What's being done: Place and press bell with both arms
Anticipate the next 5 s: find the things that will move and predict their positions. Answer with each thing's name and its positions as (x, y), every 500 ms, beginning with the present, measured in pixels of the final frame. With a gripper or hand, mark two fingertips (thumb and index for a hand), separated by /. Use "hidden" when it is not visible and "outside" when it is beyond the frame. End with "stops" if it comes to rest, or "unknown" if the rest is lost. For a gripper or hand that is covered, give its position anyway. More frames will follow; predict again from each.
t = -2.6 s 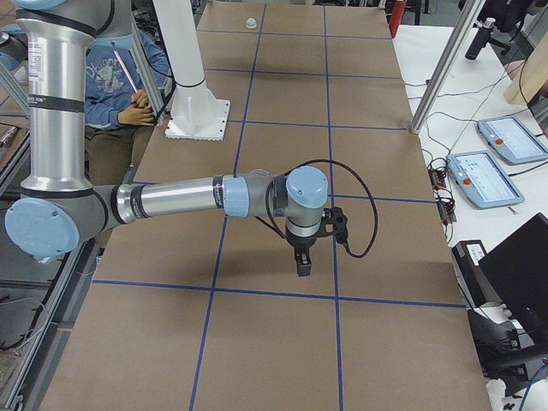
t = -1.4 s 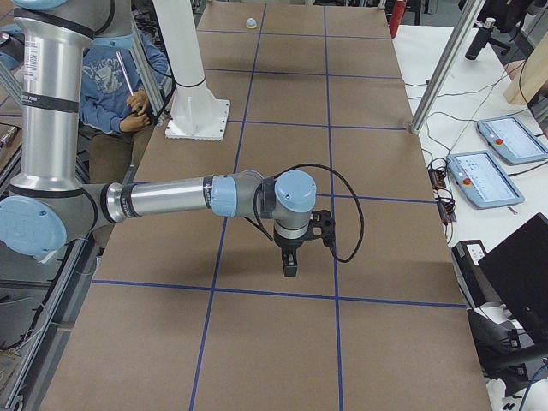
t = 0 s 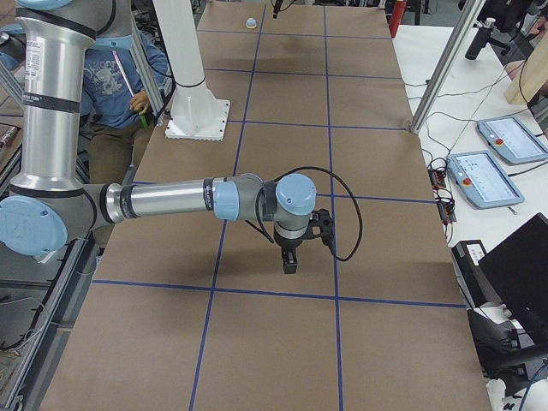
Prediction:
small blue and white bell: (251, 23) (251, 23) (251, 23) (251, 23) (251, 23) (251, 23) (251, 23) (251, 23) (251, 23) (255, 24) (263, 27)
hand on the left: outside outside (29, 40)/(31, 35) (71, 64)/(74, 63) (124, 93)/(128, 97) (136, 104)/(140, 109) (143, 114)/(147, 118) (150, 122)/(153, 126) outside outside outside
robot's left gripper: (274, 15)/(270, 22) (262, 16)/(257, 23) (254, 17)/(250, 23) (252, 20)/(249, 26) (251, 23)/(247, 29) (250, 26)/(246, 32) (250, 27)/(245, 32) (249, 26)/(245, 32) (248, 28)/(245, 32) (245, 24)/(241, 28) (255, 28)/(253, 32)

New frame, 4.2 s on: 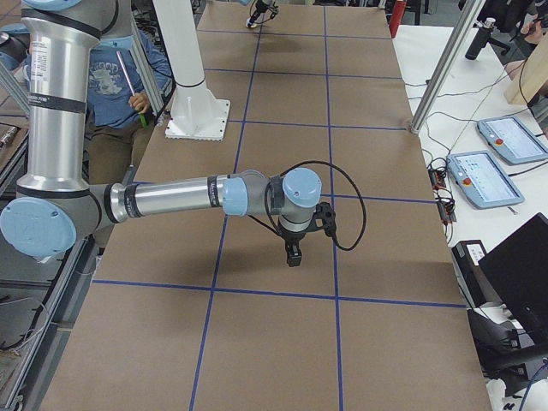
small blue and white bell: (251, 23) (259, 25) (267, 30) (281, 60) (295, 91) (302, 112) (303, 120) (304, 121) (305, 122) stops
robot's left gripper: (246, 26)/(243, 30) (247, 25)/(244, 29) (266, 32)/(263, 36) (282, 56)/(279, 62) (298, 96)/(296, 103) (301, 116)/(301, 124) (301, 119)/(302, 127) (303, 119)/(303, 127) (303, 120)/(304, 128) (304, 117)/(305, 128) (309, 106)/(310, 116)

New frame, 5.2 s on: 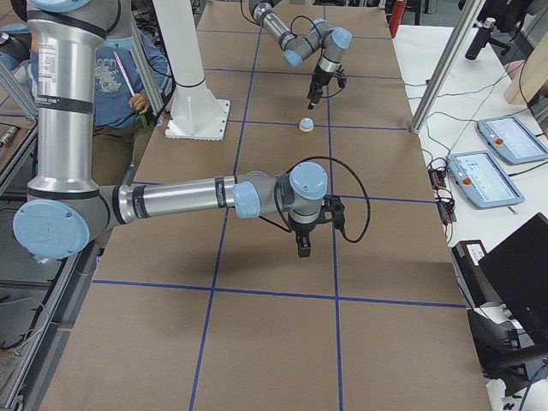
robot's left gripper: (305, 96)/(306, 104) (294, 63)/(294, 68) (293, 42)/(292, 46) (294, 30)/(293, 34) (294, 28)/(292, 32) (293, 28)/(292, 32) (293, 28)/(292, 32) (293, 28)/(292, 32) (293, 28)/(292, 32) (294, 28)/(292, 32) (296, 22)/(295, 26)
robot's right gripper: (302, 218)/(305, 245) (308, 176)/(310, 196) (295, 140)/(296, 142) (302, 113)/(302, 113) (307, 113)/(307, 113) (308, 119)/(308, 119) (307, 121)/(307, 121) (307, 122)/(307, 122) (308, 117)/(308, 117) (309, 125)/(309, 125) (310, 154)/(310, 154)

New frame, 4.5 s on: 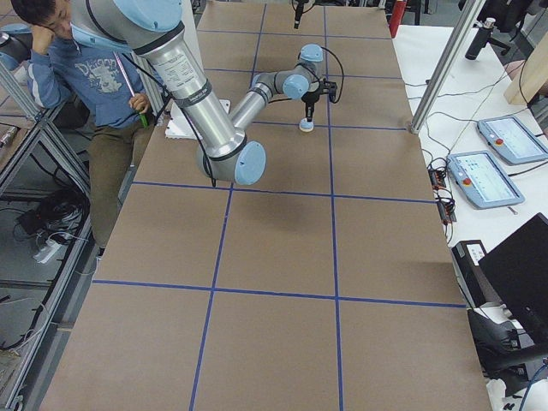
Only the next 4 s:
hand on the left: (51, 33)/(47, 27) outside outside outside outside outside outside outside (89, 58)/(88, 53)
robot's left gripper: (294, 28)/(292, 32) (297, 21)/(295, 25) (297, 5)/(294, 10) outside/(289, 1) outside/(287, 1) outside/(287, 2) outside/(288, 2) stops
robot's right gripper: (309, 126)/(309, 126) (310, 156)/(310, 156) (308, 205)/(312, 226) (287, 253)/(294, 283) (280, 261)/(286, 292) (277, 260)/(281, 291) (279, 257)/(283, 288) (280, 253)/(284, 283) (287, 247)/(294, 276)

